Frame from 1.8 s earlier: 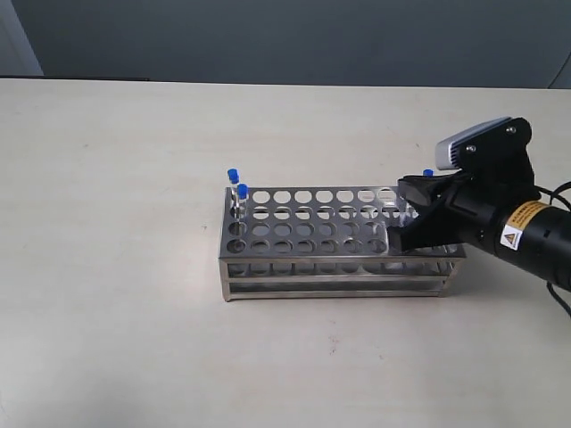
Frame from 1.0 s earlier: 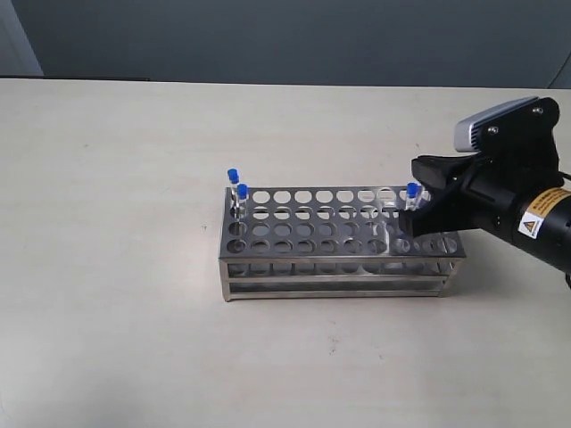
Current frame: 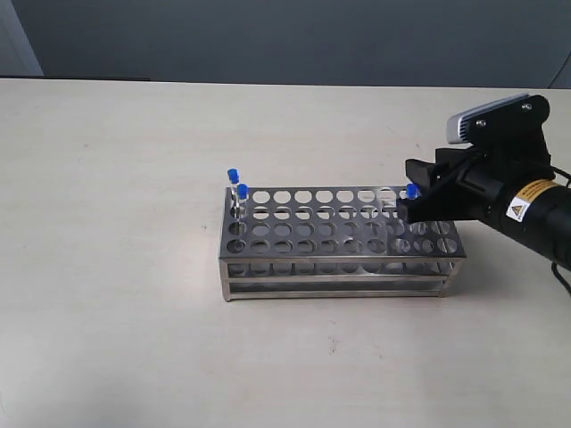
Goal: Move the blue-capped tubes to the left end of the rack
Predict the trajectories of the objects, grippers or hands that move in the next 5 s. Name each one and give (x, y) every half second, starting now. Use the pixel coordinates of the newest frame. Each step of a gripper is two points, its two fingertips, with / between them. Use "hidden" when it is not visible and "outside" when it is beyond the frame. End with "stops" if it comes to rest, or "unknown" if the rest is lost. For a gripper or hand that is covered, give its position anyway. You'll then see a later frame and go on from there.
blue-capped clear tube: hidden (424, 202) (425, 201) (427, 197) (434, 183) (441, 169) (406, 166) (343, 171) (289, 187) (243, 204) (236, 196)
robot's right gripper: (407, 167)/(439, 155) (405, 160)/(435, 148) (412, 164)/(430, 157) (417, 158)/(427, 154) (427, 136)/(437, 132) (437, 116)/(448, 112) (443, 92)/(454, 87) (340, 105)/(351, 99) (258, 129)/(267, 121) (224, 157)/(231, 149) (214, 145)/(220, 136)

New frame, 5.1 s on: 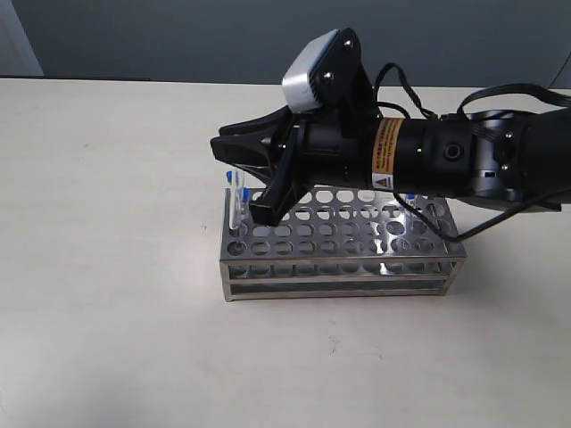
blue-capped clear tube: (236, 193) (238, 204) (238, 205) (238, 208) (240, 220) (241, 231) (242, 238) stops
robot's right gripper: (214, 147)/(221, 139) (214, 165)/(220, 157) (214, 156)/(221, 148) (215, 169)/(221, 161) (214, 174)/(220, 166) (208, 181)/(223, 162) (263, 109)/(283, 91) (340, 160)/(362, 143) (409, 161)/(435, 150) (425, 205)/(449, 195) (403, 221)/(439, 205)

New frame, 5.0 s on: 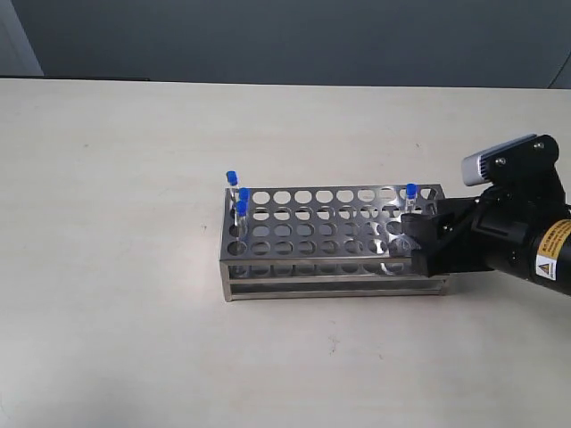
blue-capped clear tube: (407, 218) (407, 218) (407, 218) (405, 216) (404, 214) (418, 193) (439, 154) (368, 166) (281, 182) (228, 205) (226, 224)
robot's right gripper: (403, 221)/(439, 205) (405, 198)/(440, 183) (391, 196)/(425, 183) (400, 182)/(410, 178) (400, 181)/(411, 177) (414, 155)/(425, 151) (439, 106)/(452, 102) (363, 105)/(373, 97) (257, 139)/(267, 128) (193, 167)/(202, 156) (193, 184)/(203, 174)

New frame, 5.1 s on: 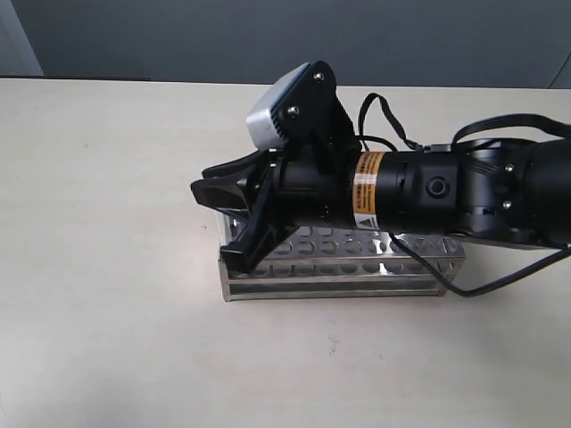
blue-capped clear tube: (226, 227) (229, 224) (231, 226) (232, 220) (232, 223) (232, 230) (234, 243) (236, 255) stops
robot's right gripper: (194, 191)/(204, 180) (199, 185)/(208, 175) (203, 182)/(212, 172) (205, 178)/(214, 168) (202, 183)/(211, 173) (200, 183)/(210, 174) (202, 198)/(213, 186) (199, 202)/(216, 183) (272, 151)/(293, 135) (314, 120)/(338, 104) (361, 77)/(389, 62)

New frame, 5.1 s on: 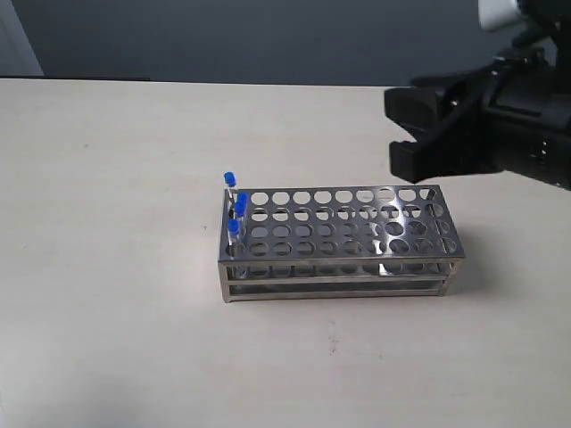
robot's right gripper: (386, 97)/(414, 84) (504, 128)/(535, 123) (548, 116)/outside outside outside outside outside outside stops

